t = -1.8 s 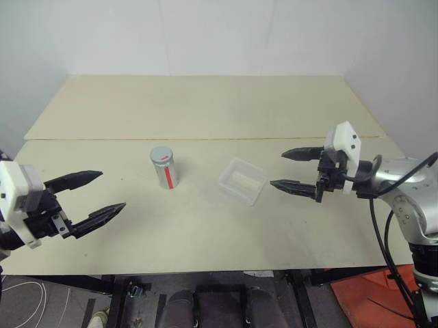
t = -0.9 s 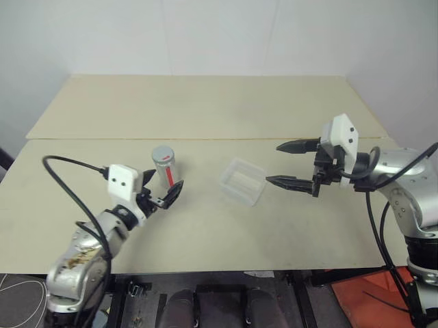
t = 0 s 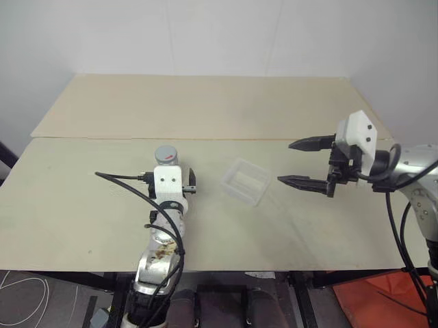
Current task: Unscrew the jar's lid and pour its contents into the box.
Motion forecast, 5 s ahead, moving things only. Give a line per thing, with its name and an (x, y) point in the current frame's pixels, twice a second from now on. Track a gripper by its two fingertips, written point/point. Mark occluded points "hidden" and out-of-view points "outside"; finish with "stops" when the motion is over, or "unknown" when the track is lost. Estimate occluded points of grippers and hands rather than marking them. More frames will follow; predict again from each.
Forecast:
silver jar with red stripe: (170, 169) (170, 169) (171, 168) (177, 165) (188, 163) (199, 162) (204, 163) (195, 179) (191, 177) (197, 164) (198, 159)
grey lid with red mark: (167, 154) (167, 154) (168, 153) (174, 150) (186, 147) (197, 144) (202, 144) (195, 160) (190, 157) (195, 145) (196, 140)
left gripper: (156, 167)/(191, 167) (156, 160)/(187, 160) (159, 156)/(185, 156) (165, 152)/(185, 154) (183, 149)/(197, 158) (202, 146)/(209, 162) (212, 147)/(215, 168) (206, 162)/(206, 186) (202, 159)/(203, 184) (206, 148)/(207, 171) (205, 144)/(207, 166)
right gripper: (288, 146)/(276, 178) (287, 144)/(276, 176) (287, 143)/(276, 176) (284, 141)/(273, 174) (253, 133)/(240, 165) (222, 125)/(208, 156) (196, 130)/(189, 154) (181, 147)/(192, 175) (197, 140)/(207, 176) (198, 126)/(192, 163) (190, 122)/(177, 155)

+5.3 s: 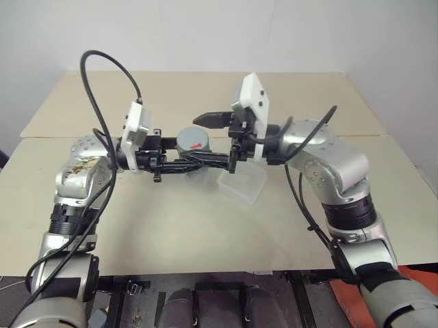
grey lid with red mark: (192, 140) (189, 138) (191, 137) (194, 137) (191, 136) (186, 135) (188, 137) (191, 138) (199, 130) (226, 117) (273, 144)
right gripper: (192, 122)/(179, 154) (194, 118)/(181, 151) (190, 115)/(176, 148) (186, 113)/(171, 146) (197, 116)/(184, 149) (211, 117)/(197, 149) (211, 120)/(200, 155) (191, 119)/(180, 151) (195, 116)/(184, 139) (221, 106)/(210, 123) (273, 134)/(258, 146)

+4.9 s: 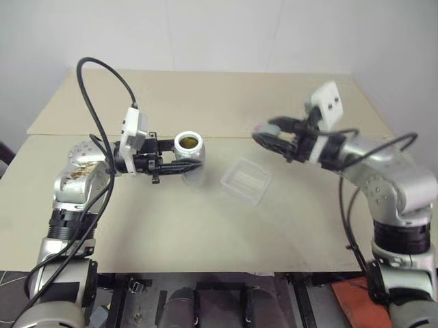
silver jar with red stripe: (192, 158) (198, 144) (216, 139) (250, 148) (249, 130) (204, 122) (196, 127) (239, 116) (256, 138) (213, 124) (183, 147)
grey lid with red mark: (266, 132) (298, 190) (295, 192) (302, 194) (302, 194) hidden hidden (303, 195) (303, 194) (301, 192) (298, 191)
left gripper: (200, 144)/(203, 163) (204, 132)/(210, 150) (227, 126)/(227, 135) (259, 154)/(262, 154) (260, 136)/(263, 134) (205, 109)/(214, 119) (191, 120)/(207, 126) (249, 118)/(254, 116) (265, 145)/(269, 144) (213, 113)/(224, 115) (174, 137)/(195, 144)
right gripper: (267, 122)/(252, 135) (299, 180)/(285, 187) (292, 163)/(274, 181) (272, 163)/(259, 184) (272, 165)/(259, 187) (277, 165)/(263, 186) (274, 163)/(260, 185) (274, 160)/(260, 183) (277, 159)/(261, 181) (280, 157)/(265, 178) (279, 155)/(264, 176)

